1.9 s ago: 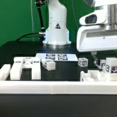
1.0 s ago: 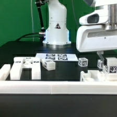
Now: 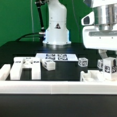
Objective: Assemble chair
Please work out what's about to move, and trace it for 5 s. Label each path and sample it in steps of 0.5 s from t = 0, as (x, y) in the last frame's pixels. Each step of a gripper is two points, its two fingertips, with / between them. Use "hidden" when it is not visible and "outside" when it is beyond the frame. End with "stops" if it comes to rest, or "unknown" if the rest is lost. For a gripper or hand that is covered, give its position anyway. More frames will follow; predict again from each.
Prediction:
gripper: (108, 64)/(116, 65) (112, 63)/(116, 65) (111, 63)/outside (108, 62)/outside (103, 63)/outside (99, 64)/outside (103, 63)/outside (107, 62)/(116, 62) (107, 62)/(116, 63) (109, 62)/(116, 64) (111, 62)/(116, 64)

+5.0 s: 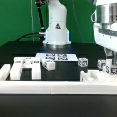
gripper: (111, 62)/(116, 64) (112, 61)/(116, 65) (108, 61)/outside (106, 62)/outside (104, 63)/outside (104, 64)/outside (110, 63)/outside (108, 64)/outside (108, 64)/outside (109, 63)/(116, 65) (108, 62)/outside

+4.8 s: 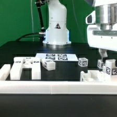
gripper: (109, 63)/(116, 65) (106, 63)/outside (105, 64)/outside (104, 65)/outside (107, 65)/outside (110, 65)/outside (107, 65)/outside (108, 64)/(116, 65) (109, 63)/(115, 65) (105, 63)/outside (102, 63)/outside

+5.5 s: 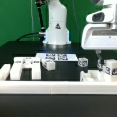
white chair leg: (111, 71) (111, 71) (112, 71) (111, 71) (107, 71) (104, 71) stops
white chair seat: (98, 78) (98, 78) (98, 78) (98, 77) (95, 77) (93, 77) stops
gripper: (104, 64)/outside (105, 64)/outside (110, 64)/outside (108, 64)/outside (102, 64)/(112, 64) (99, 59)/outside (97, 53)/outside (97, 52)/outside (90, 47)/(111, 47) (87, 49)/(106, 48) (80, 49)/(99, 48)

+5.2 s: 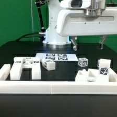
gripper: (78, 50)/(96, 49) (69, 52)/(87, 50) (60, 54)/(76, 52) (56, 55)/(72, 53) (49, 56)/(65, 54) (47, 57)/(63, 54) (47, 57)/(63, 55) (43, 57)/(60, 55) (41, 56)/(58, 55) (40, 55)/(57, 54) (39, 56)/(56, 54)

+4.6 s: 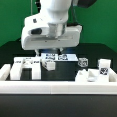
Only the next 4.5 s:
white chair leg: (48, 65) (48, 65) (48, 65) (48, 65) (48, 65) (48, 65) (48, 65) (48, 65) (49, 64) (53, 56)
gripper: (41, 56)/(57, 54) (39, 57)/(56, 55) (40, 58)/(57, 56) (43, 59)/(60, 57) (43, 59)/(60, 58) (43, 61)/(59, 59) (44, 64)/(60, 62) (45, 66)/(61, 64) (49, 65)/(56, 64) (50, 61)/(58, 60)

